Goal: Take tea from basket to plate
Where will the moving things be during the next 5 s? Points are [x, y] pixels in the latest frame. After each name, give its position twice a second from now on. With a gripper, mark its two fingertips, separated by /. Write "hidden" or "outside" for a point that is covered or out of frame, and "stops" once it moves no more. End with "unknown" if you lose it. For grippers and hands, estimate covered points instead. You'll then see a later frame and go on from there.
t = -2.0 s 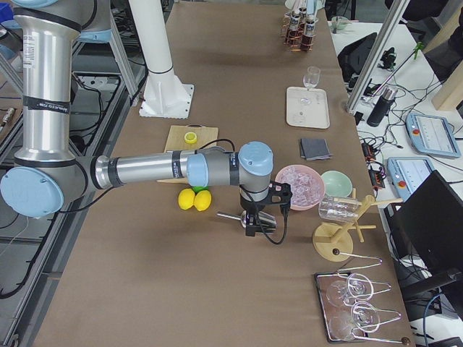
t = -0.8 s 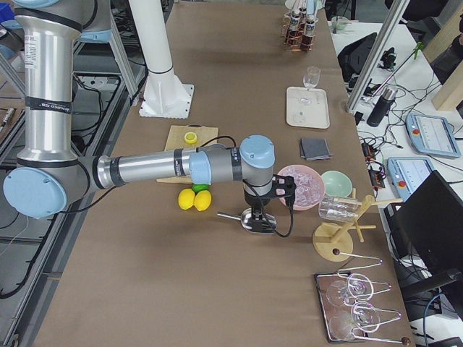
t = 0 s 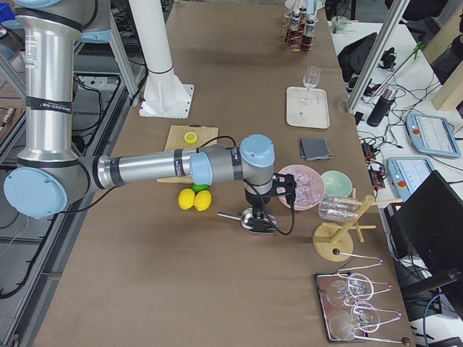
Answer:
robot's right gripper: [259, 204]/[259, 228] [259, 203]/[259, 227] [262, 197]/[265, 220] [265, 177]/[273, 199] [270, 155]/[285, 172] [265, 132]/[283, 144] [256, 108]/[276, 116] [255, 93]/[275, 99] [248, 78]/[268, 82] [244, 75]/[263, 79] [243, 76]/[262, 80]

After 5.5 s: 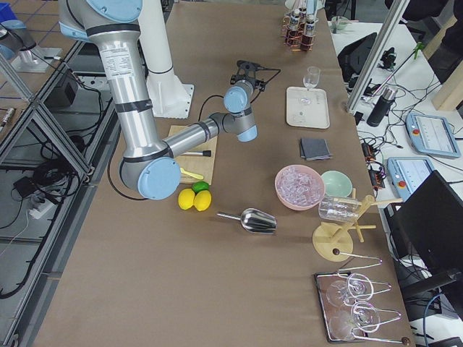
copper wire basket: [298, 31] [295, 25] [283, 35] [265, 52] [255, 68] [253, 82] [250, 92] [248, 94] stops
tea bottle with white cap: [308, 33] [306, 27] [294, 38] [276, 58] [266, 74] [263, 88] [259, 99] [254, 101] stops
tea bottle with white cap: [293, 27] [289, 21] [276, 30] [257, 48] [246, 63] [242, 77] [239, 87] stops
tea bottle with white cap: [301, 22] [299, 16] [288, 24] [271, 39] [262, 54] [260, 67] [259, 77] stops
robot's left gripper: outside outside outside [269, 16]/[273, 15] [254, 41]/[259, 40] [253, 53]/[257, 52] [249, 59]/[253, 57] stops

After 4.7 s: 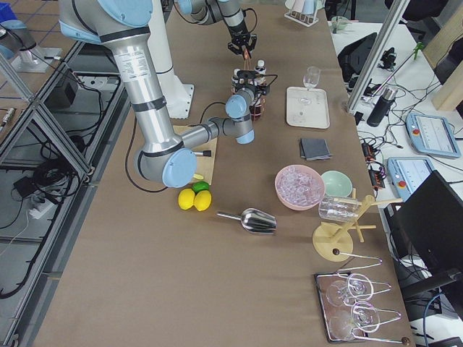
copper wire basket: [247, 95] [247, 95] [247, 94] [247, 94] [247, 92] [247, 87] [247, 82] [264, 65] [284, 44] [303, 27] [304, 26]
tea bottle with white cap: [255, 102] [255, 100] [256, 95] [256, 89] [262, 84] [285, 84] [308, 84] [312, 89] [313, 96] [313, 101] [310, 103]
tea bottle with white cap: [237, 88] [237, 88] hidden hidden hidden hidden [237, 74] [255, 59] [277, 39] [297, 22] [299, 22]
tea bottle with white cap: [259, 79] [259, 78] [259, 78] [259, 78] [259, 77] [258, 73] [256, 70] [271, 54] [290, 34] [306, 17] [310, 16]
robot's left gripper: [246, 61]/[250, 59] [246, 60]/[250, 59] [246, 60]/[250, 59] [246, 60]/[251, 59] [247, 60]/[251, 58] [247, 60]/[252, 59] [250, 48]/[254, 46] [260, 23]/[263, 21] outside outside outside
robot's right gripper: [248, 84]/[266, 85] [252, 81]/[268, 83] [256, 82]/[263, 83] [255, 79]/[261, 80] [260, 57]/[267, 58] [274, 38]/[281, 39] [308, 54]/[315, 56] [333, 69]/[340, 72] [328, 77]/[334, 79] [318, 82]/[323, 85] [313, 84]/[319, 87]

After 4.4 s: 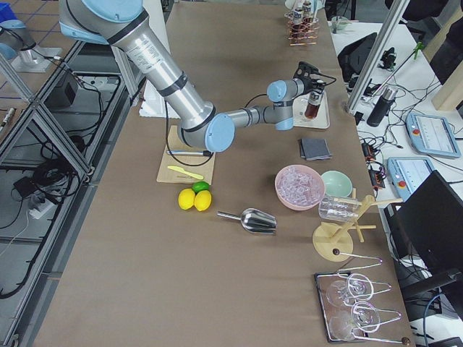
robot's right gripper: [319, 82]/[324, 85] [314, 84]/[319, 87] [314, 84]/[319, 87] [309, 79]/[322, 86] [306, 74]/[321, 82] [311, 87]/[327, 95] [311, 111]/[324, 124] [303, 137]/[312, 154] [286, 162]/[290, 183] [267, 179]/[265, 201] [252, 219]/[243, 241]

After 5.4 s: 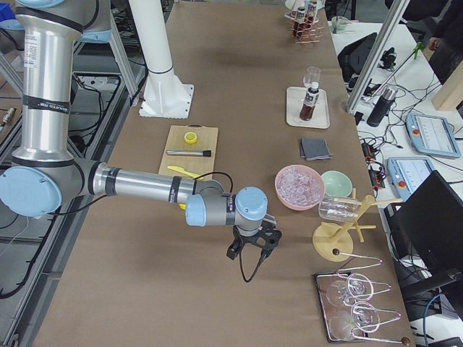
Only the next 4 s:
robot's right gripper: [250, 233]/[236, 254] [257, 230]/[243, 251] [246, 232]/[240, 257] [244, 234]/[242, 260] stops

